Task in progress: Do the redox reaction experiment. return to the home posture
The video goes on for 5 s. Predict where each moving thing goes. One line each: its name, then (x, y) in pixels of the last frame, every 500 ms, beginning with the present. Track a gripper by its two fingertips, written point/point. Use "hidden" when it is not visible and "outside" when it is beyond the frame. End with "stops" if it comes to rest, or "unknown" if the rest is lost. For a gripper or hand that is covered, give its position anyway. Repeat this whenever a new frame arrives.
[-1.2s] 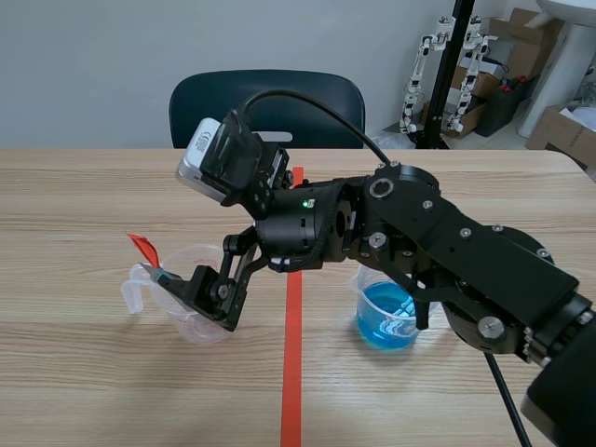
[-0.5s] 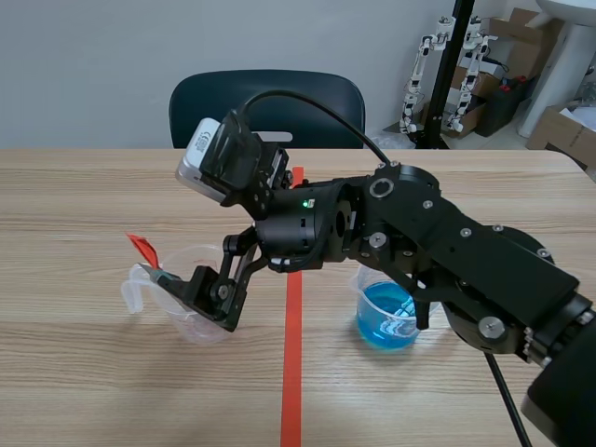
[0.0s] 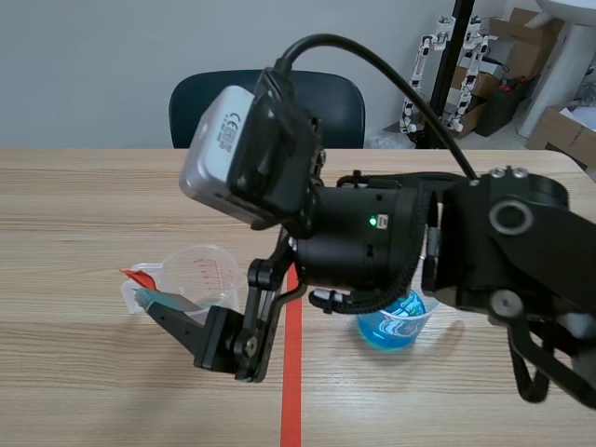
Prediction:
robot's left gripper: outside outside (15, 388)/outside (75, 283)/(158, 374) (88, 241)/(171, 320) (89, 225)/(174, 304) (92, 229)/(175, 311) stops
robot's right gripper: (145, 279)/(193, 156) (283, 168)/(379, 72) (467, 83)/outside (516, 105)/outside (500, 237)/outside (479, 263)/(571, 144) (474, 266)/(563, 143) (477, 270)/(564, 148) stops

